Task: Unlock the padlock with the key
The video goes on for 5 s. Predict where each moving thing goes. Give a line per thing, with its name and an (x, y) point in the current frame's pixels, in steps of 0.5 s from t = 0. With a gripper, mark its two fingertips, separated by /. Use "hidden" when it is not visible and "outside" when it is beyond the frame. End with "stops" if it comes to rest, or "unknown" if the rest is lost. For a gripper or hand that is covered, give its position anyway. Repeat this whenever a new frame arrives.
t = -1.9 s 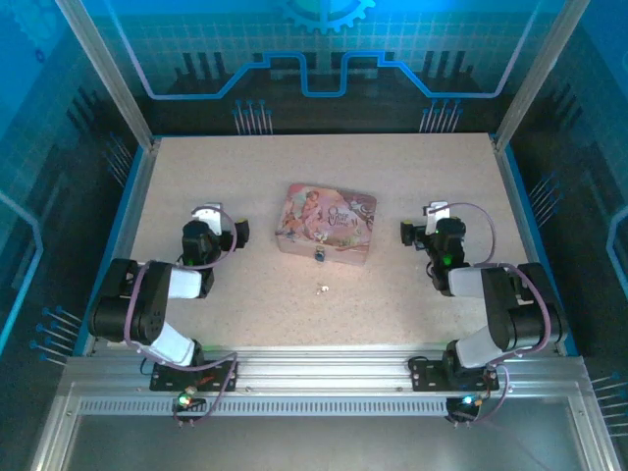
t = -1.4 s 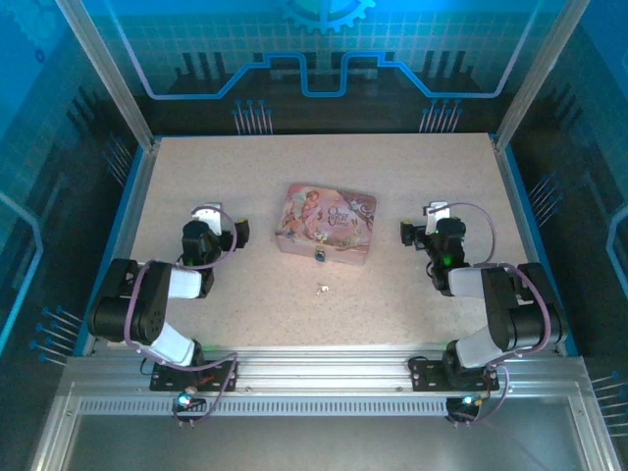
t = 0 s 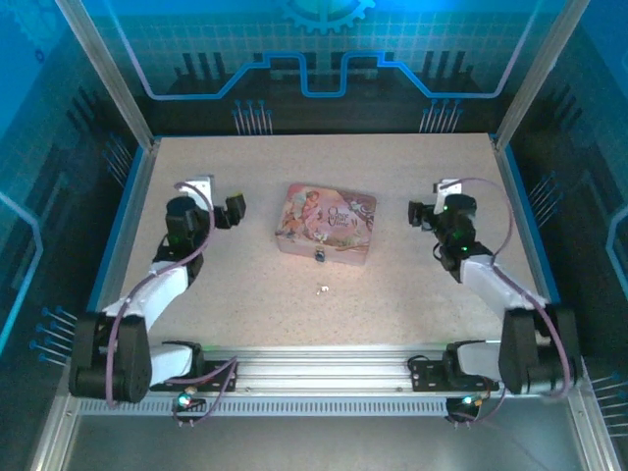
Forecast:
robot's left gripper: (209, 195)/(238, 195) (258, 223)/(281, 226) (281, 265)/(297, 267) (284, 267)/(299, 269) (284, 265)/(298, 267) (281, 265)/(296, 268) (280, 266)/(296, 269) (278, 268)/(294, 270) (276, 269)/(292, 271) (273, 271)/(289, 273) (281, 283)/(290, 284)
robot's right gripper: (417, 203)/(449, 202) (353, 249)/(373, 239) (327, 294)/(336, 290) (328, 290)/(333, 288) (326, 287)/(334, 285) (325, 287)/(332, 285) (325, 287)/(332, 286) (323, 288)/(329, 285) (320, 288)/(326, 286) (321, 287)/(321, 287) (318, 287)/(318, 287)

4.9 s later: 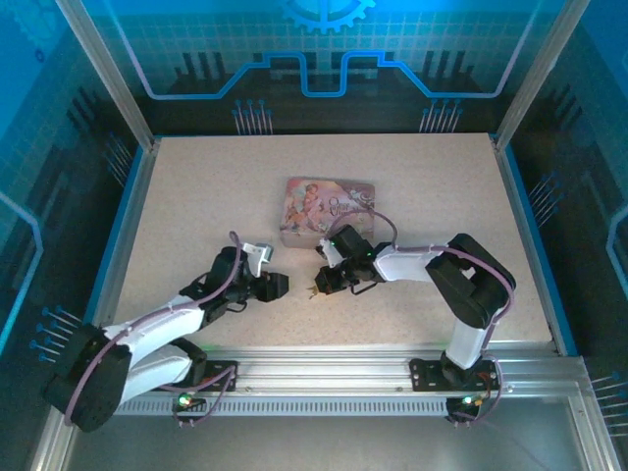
small keys on a ring: (313, 290) (312, 290) (312, 289) (313, 287) (316, 282) (319, 284) (322, 287) (322, 287) (320, 285) (319, 277) (319, 274)
robot's left gripper: (278, 279)/(289, 281) (297, 287)/(302, 286) (307, 286)/(311, 284) (310, 285)/(310, 285) (314, 274)/(314, 274) (318, 266)/(318, 266) (323, 278)/(323, 278) (323, 283)/(323, 283) (321, 266)/(324, 279) (301, 254)/(308, 262) (301, 261)/(304, 270)
robot's right gripper: (318, 287)/(318, 287) (317, 287)/(317, 287) (317, 287)/(317, 287) (318, 287)/(318, 287) (326, 272)/(330, 270) (344, 274)/(351, 261) (334, 294)/(338, 282) (324, 293)/(326, 285) (321, 285)/(321, 285) (321, 274)/(321, 274) (324, 272)/(324, 272)

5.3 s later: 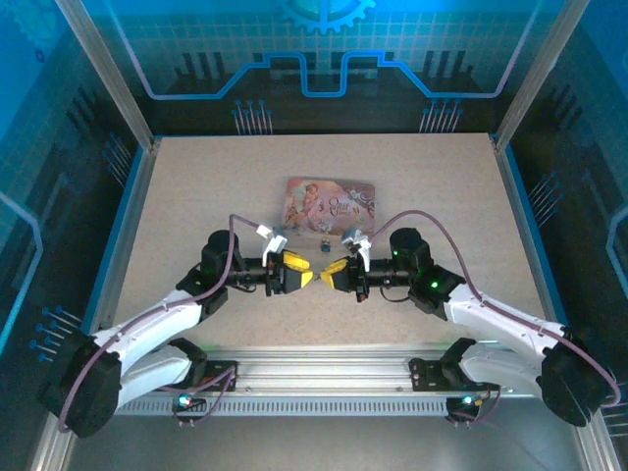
small keys on a ring: (318, 277) (318, 277) (320, 277) (320, 276) (320, 277) (324, 268) (322, 283) (318, 297) stops
robot's left gripper: (308, 265)/(312, 274) (313, 267)/(314, 276) (315, 268)/(316, 276) (316, 270)/(317, 276) (316, 274)/(316, 274) (316, 267)/(316, 267) (314, 279)/(314, 279) (309, 290)/(309, 290) stops
robot's right gripper: (324, 275)/(324, 275) (324, 276)/(324, 276) (324, 276)/(324, 276) (323, 274)/(323, 274) (324, 274)/(324, 274) (342, 283)/(350, 265) (331, 289)/(335, 277) (326, 287)/(327, 278) (322, 295)/(322, 288) stops

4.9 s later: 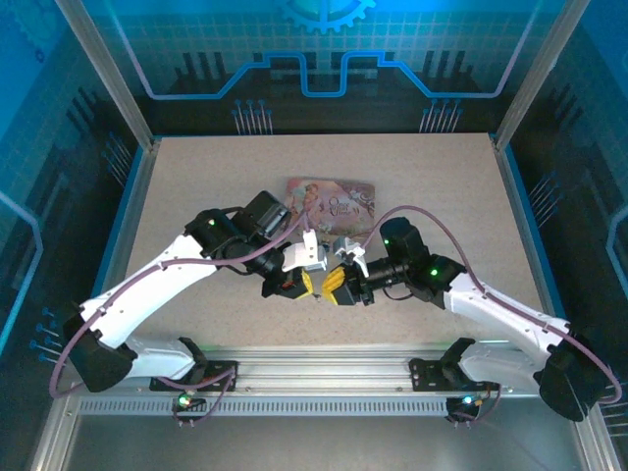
small keys on a ring: (317, 296) (317, 296) (317, 296) (317, 293) (316, 284) (319, 271) (322, 259) (323, 259) (323, 258) (320, 265) (316, 275)
robot's left gripper: (310, 293)/(310, 293) (310, 293)/(310, 293) (311, 293)/(311, 293) (310, 292)/(310, 292) (308, 262)/(314, 284) (307, 252)/(315, 262) (316, 249)/(320, 258) (320, 251)/(322, 257) (322, 254)/(322, 254) (316, 261)/(316, 261) (314, 270)/(314, 270)
robot's right gripper: (323, 294)/(323, 288) (326, 298)/(326, 290) (324, 299)/(323, 291) (321, 296)/(321, 296) (318, 284)/(318, 284) (324, 263)/(324, 263) (325, 258)/(325, 258) (325, 259)/(325, 259) (325, 258)/(325, 258) (340, 246)/(344, 239) (318, 272)/(320, 267)

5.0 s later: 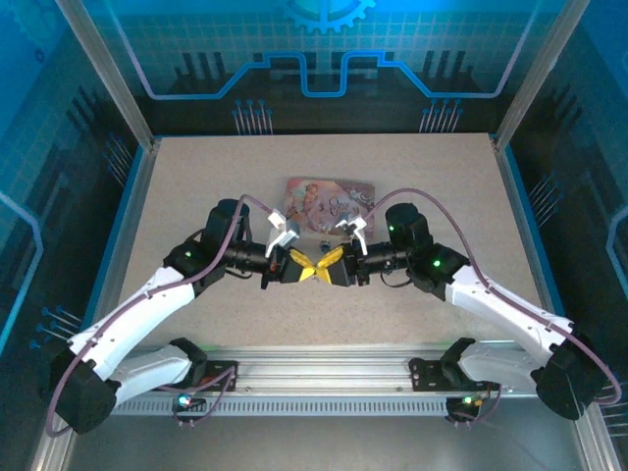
small keys on a ring: (316, 275) (315, 272) (314, 269) (316, 257) (317, 248) (318, 251) (318, 253) (302, 259) (280, 271) (275, 279) (276, 282)
robot's left gripper: (314, 270)/(314, 270) (314, 273)/(314, 273) (313, 271)/(313, 271) (306, 252)/(312, 265) (314, 248)/(316, 255) (314, 247)/(315, 250) (315, 248)/(315, 248) (302, 254)/(302, 254) (274, 269)/(274, 269) (271, 277)/(271, 277) (273, 280)/(273, 280)
robot's right gripper: (318, 272)/(320, 266) (314, 265)/(315, 262) (313, 263)/(313, 263) (318, 246)/(318, 246) (318, 237)/(318, 237) (318, 237)/(318, 236) (319, 235)/(319, 235) (326, 236)/(341, 229) (317, 257)/(339, 254) (312, 246)/(330, 246) (317, 246)/(331, 247)

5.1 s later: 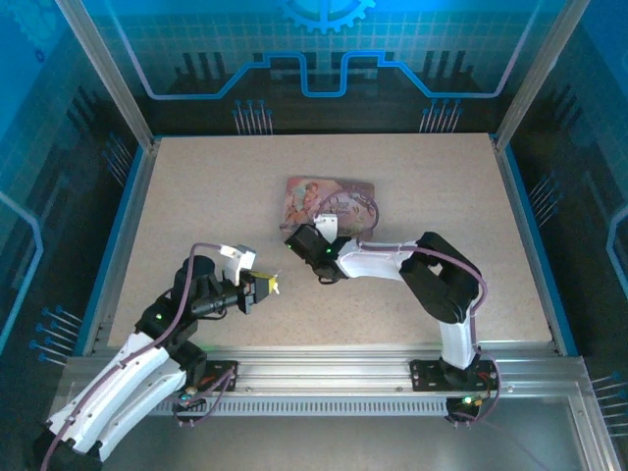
small keys on a ring: (277, 283) (277, 283) (287, 284) (304, 273) (311, 261) (310, 255) (313, 254) stops
robot's left gripper: (273, 280)/(273, 280) (273, 280)/(273, 280) (285, 281)/(285, 281) (304, 270)/(304, 270) (308, 260)/(308, 260) (307, 258)/(307, 258) (309, 255)/(309, 255) stops

